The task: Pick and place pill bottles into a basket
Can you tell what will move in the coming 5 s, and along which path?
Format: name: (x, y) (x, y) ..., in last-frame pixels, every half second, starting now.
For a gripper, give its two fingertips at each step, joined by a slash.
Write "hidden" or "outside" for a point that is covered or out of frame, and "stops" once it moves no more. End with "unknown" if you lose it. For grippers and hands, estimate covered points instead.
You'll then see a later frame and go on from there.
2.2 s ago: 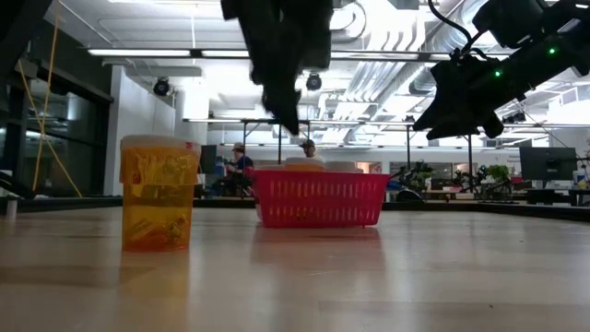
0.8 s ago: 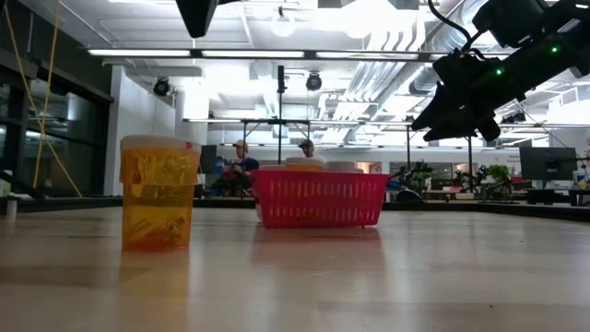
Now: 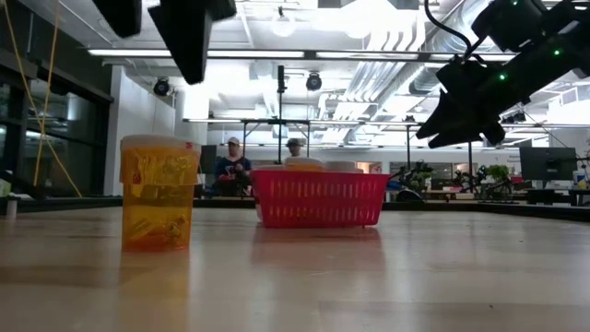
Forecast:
orange pill bottle with white cap: (159, 193) (159, 193) (159, 193) (159, 193) (159, 193) (159, 193) (159, 193) (167, 186) (189, 169) (216, 148) (254, 121)
robot's left gripper: (203, 88)/(141, 41) (205, 144)/(160, 111) (200, 167)/(149, 143) (201, 169)/(138, 146) (188, 196)/(116, 188) (193, 210)/(121, 208) (203, 208)/(134, 207) (196, 208)/(144, 207) (192, 206)/(150, 204) (237, 168)/(217, 157) (265, 138)/(259, 124)

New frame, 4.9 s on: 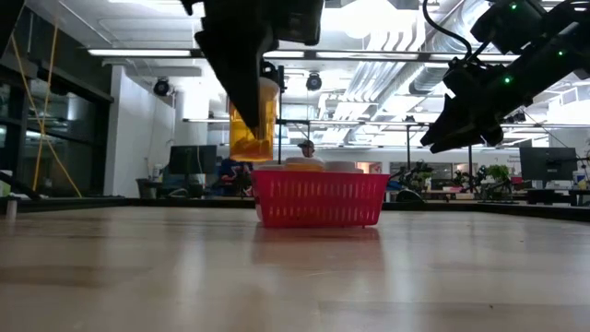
orange pill bottle with white cap: (253, 119) (261, 130) (263, 135) (269, 131) (275, 125) (281, 120) (242, 147) (203, 175) (164, 202) (147, 202) (144, 202)
robot's left gripper: (262, 139)/(255, 126) (269, 141)/(267, 129) (271, 142)/(268, 131) (269, 142)/(265, 130) (279, 135)/(277, 123) (286, 127)/(284, 114) (277, 129)/(273, 116) (277, 128)/(273, 115) (248, 137)/(241, 127) (207, 151)/(203, 140) (231, 67)/(233, 63)
robot's right gripper: (421, 145)/(430, 151) (421, 144)/(430, 152) (423, 146)/(431, 153) (423, 147)/(432, 154) (423, 147)/(432, 154) (426, 150)/(434, 157) (426, 150)/(435, 157) (426, 150)/(435, 157) (426, 150)/(435, 157) (406, 108)/(409, 123) (370, 76)/(370, 76)

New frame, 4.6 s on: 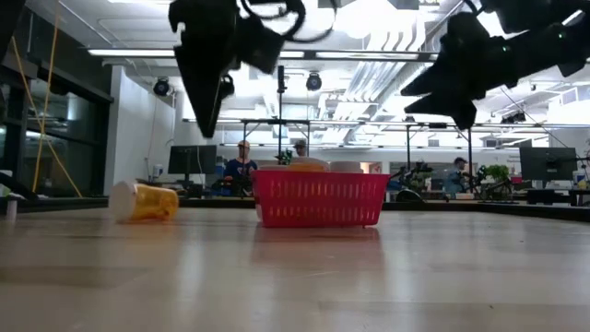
robot's left gripper: (209, 138)/(207, 128) (239, 51)/(239, 50) (236, 26)/(237, 25) (233, 26)/(235, 22) (233, 27)/(236, 22) (234, 26)/(235, 23) (231, 27)/(232, 26) (230, 30)/(233, 24) (224, 42)/(226, 37) (191, 113)/(206, 91) (176, 101)/(205, 90)
robot's right gripper: (400, 96)/(403, 111) (360, 77)/(360, 78) (304, 95)/(304, 95) (274, 129)/(274, 129) (268, 149)/(268, 149) (283, 166)/(283, 166) (293, 171)/(293, 171) (275, 151)/(275, 151) (338, 63)/(338, 63) (406, 81)/(406, 81) (406, 90)/(410, 94)

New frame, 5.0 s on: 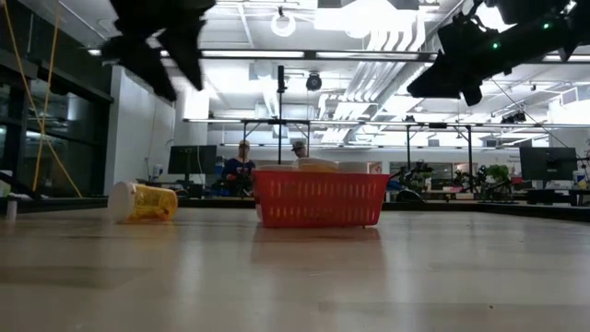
orange pill bottle with white cap: (143, 202) (143, 202) (143, 202) (146, 202) (155, 203) (163, 203) (171, 203) stops
robot's left gripper: (176, 101)/(205, 90) (132, 136)/(151, 126) (104, 182)/(116, 178) (114, 193)/(123, 190) (123, 206)/(132, 201) (132, 210)/(140, 196) (174, 182)/(195, 151) (180, 150)/(221, 128) (155, 171)/(200, 158) (149, 197)/(196, 192) (149, 221)/(196, 219)
robot's right gripper: (406, 90)/(410, 94) (406, 94)/(414, 103) (408, 96)/(416, 105) (410, 98)/(419, 106) stops

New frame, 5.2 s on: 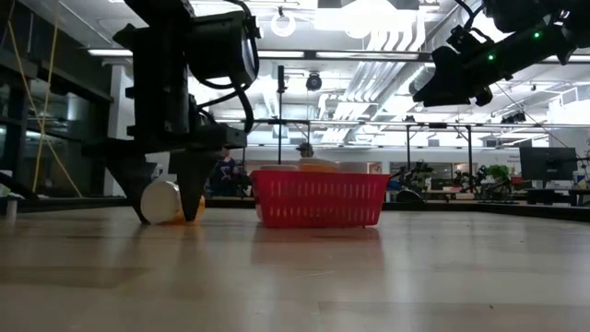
orange pill bottle with white cap: (172, 202) (165, 201) (162, 189) (188, 133) (249, 61) (290, 37) (303, 30) (306, 26) (310, 21) (313, 17) (317, 17)
robot's left gripper: (149, 223)/(196, 222) (147, 224)/(184, 224) (138, 216)/(171, 215) (150, 160)/(180, 140) (232, 83)/(263, 50) (283, 54)/(308, 18) (300, 45)/(321, 11) (302, 41)/(323, 7) (306, 34)/outside (311, 28)/outside (312, 31)/outside
robot's right gripper: (412, 100)/(422, 104) (412, 100)/(422, 104) (413, 101)/(423, 104) (407, 95)/(414, 101) (401, 57)/(397, 58) (379, 55)/(376, 36) (341, 42)/(342, 18) (315, 40)/(318, 13) (311, 46)/(314, 17) (310, 42)/(313, 12) (306, 42)/(307, 18)

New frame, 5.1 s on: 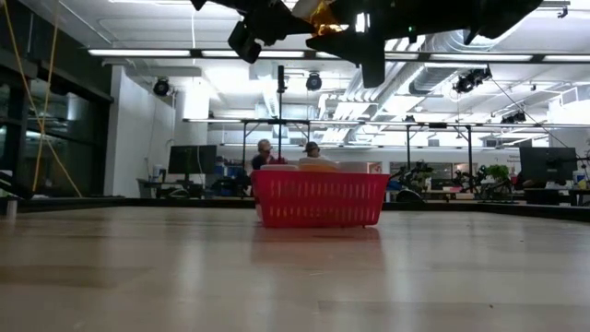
orange pill bottle with white cap: (318, 17) (320, 16) (323, 16) (324, 19) (322, 20) (320, 22) (320, 30) (321, 42) (322, 51) stops
robot's left gripper: (313, 30)/outside (312, 33)/outside (316, 31)/outside (300, 33)/outside (273, 42)/(282, 7) (282, 19)/outside (299, 21)/outside (308, 37)/(294, 3) (310, 52)/(300, 22) (315, 67)/(309, 40) (318, 64)/(311, 35)
robot's right gripper: (306, 41)/(308, 19) (307, 40)/(309, 23) (309, 42)/(314, 32) (309, 43)/(314, 38) (304, 32)/(309, 38) (303, 25)/(306, 41) (305, 35)/(307, 52) (308, 50)/(309, 64) (309, 62)/(311, 73) stops

